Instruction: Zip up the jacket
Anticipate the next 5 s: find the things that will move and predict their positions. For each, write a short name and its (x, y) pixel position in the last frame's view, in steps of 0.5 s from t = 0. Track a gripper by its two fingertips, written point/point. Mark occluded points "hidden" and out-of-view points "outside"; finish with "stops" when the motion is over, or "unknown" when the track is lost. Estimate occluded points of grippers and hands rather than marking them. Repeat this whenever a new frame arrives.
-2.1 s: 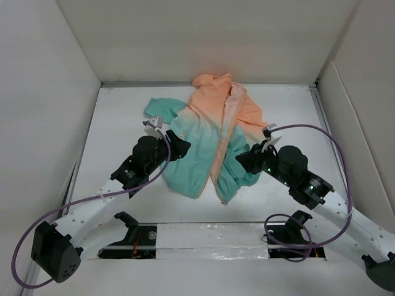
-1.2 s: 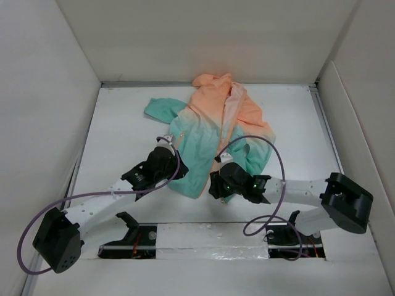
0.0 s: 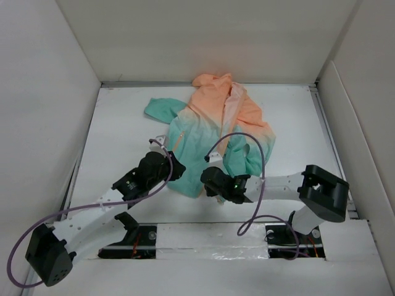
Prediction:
robot's left gripper: (182, 167)/(185, 167) (184, 169)/(187, 169) (191, 176)/(197, 177) (189, 186)/(195, 187) (194, 185)/(195, 185) (208, 166)/(210, 166) (210, 155)/(211, 155) (208, 154)/(209, 154) (209, 154)/(210, 153) (209, 154)/(210, 154) (201, 157)/(206, 156)
robot's right gripper: (205, 186)/(207, 185) (201, 180)/(203, 180) (212, 163)/(212, 163) (217, 163)/(217, 163) (215, 169)/(217, 168) (219, 161)/(219, 161) (212, 158)/(220, 156) (212, 160)/(218, 159) (211, 158)/(215, 157) (214, 154)/(214, 154) (212, 146)/(212, 146)

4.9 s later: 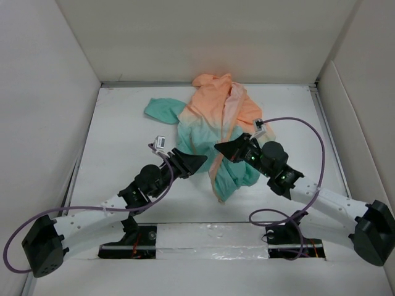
robot's left gripper: (202, 157)/(206, 156) (205, 157)/(208, 156) (206, 155)/(210, 154) (209, 154)/(211, 153) (210, 154)/(211, 154) (206, 158)/(207, 157) (196, 166)/(197, 166) (191, 169)/(192, 169) stops
robot's right gripper: (214, 146)/(214, 146) (210, 150)/(210, 150) (210, 150)/(210, 150) (211, 149)/(211, 149) (211, 149)/(211, 149) (211, 154)/(214, 154) (228, 191)/(228, 191) (225, 202)/(233, 201) (220, 199)/(226, 198) (218, 197)/(220, 197) (217, 192)/(220, 192)

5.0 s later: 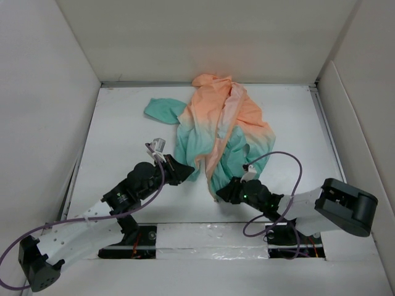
robot's left gripper: (192, 167)/(193, 167) (191, 166)/(192, 166) (192, 166)/(193, 166) (196, 154)/(197, 154) (203, 153)/(204, 153) (205, 151)/(206, 151) stops
robot's right gripper: (217, 192)/(220, 192) (215, 196)/(218, 196) (215, 195)/(215, 195) (232, 143)/(232, 143) (227, 147)/(227, 147) (224, 149)/(224, 149) (223, 150)/(223, 150) stops

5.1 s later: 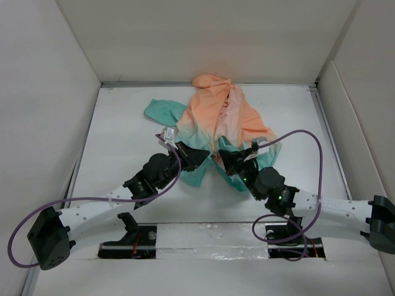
robot's left gripper: (207, 151)/(208, 151) (208, 151)/(209, 151) (207, 151)/(208, 151) (207, 151)/(208, 150) (206, 150)/(207, 149) (207, 150)/(207, 150) (207, 150)/(208, 150) (207, 151)/(208, 151) (208, 152)/(209, 152) (208, 156)/(209, 156) (204, 164)/(205, 164)
robot's right gripper: (220, 149)/(220, 149) (220, 149)/(220, 149) (220, 149)/(220, 149) (219, 149)/(219, 149) (218, 150)/(218, 150) (218, 149)/(218, 149) (218, 149)/(218, 149) (218, 148)/(218, 148) (216, 145)/(216, 145) (210, 145)/(210, 145) (206, 150)/(206, 150)

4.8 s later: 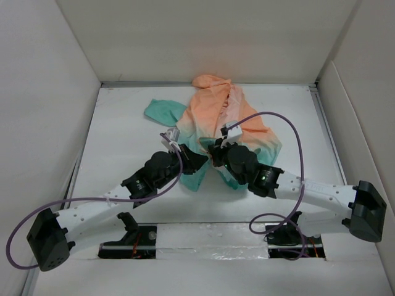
orange and teal jacket: (219, 132) (219, 134) (219, 136) (219, 140) (218, 143) stops
robot's left gripper: (206, 157)/(207, 157) (204, 169)/(205, 169) (203, 179)/(204, 180) (201, 199)/(202, 199) (204, 202)/(205, 202) stops
robot's right gripper: (210, 145)/(210, 145) (208, 154)/(208, 154) (208, 167)/(208, 167) (213, 188)/(222, 178) (222, 208)/(222, 207) (210, 220)/(211, 217) (208, 212)/(214, 203) (205, 213)/(211, 204) (205, 212)/(210, 204) (210, 206)/(211, 204) (210, 205)/(210, 205)

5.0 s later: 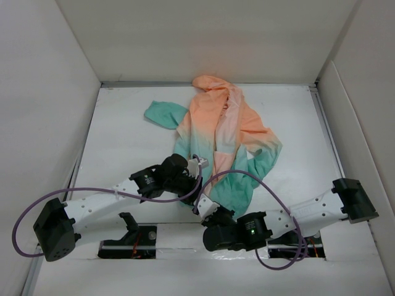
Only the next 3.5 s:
orange and teal jacket: (218, 144) (218, 145) (218, 145) (224, 140) (234, 134) (236, 132) (227, 148) (225, 152)
robot's left gripper: (205, 205)/(206, 205) (207, 206)/(208, 206) (204, 204)/(205, 205) (194, 173)/(195, 173) (155, 136)/(157, 136) (150, 137)/(151, 137) (130, 140)/(151, 138) (151, 140)/(176, 139)
robot's right gripper: (210, 205)/(210, 205) (212, 201)/(212, 201) (210, 190)/(210, 190) (239, 115)/(239, 115) (314, 50)/(314, 50) (317, 56)/(317, 56) (274, 82)/(274, 82) (270, 104)/(292, 106)

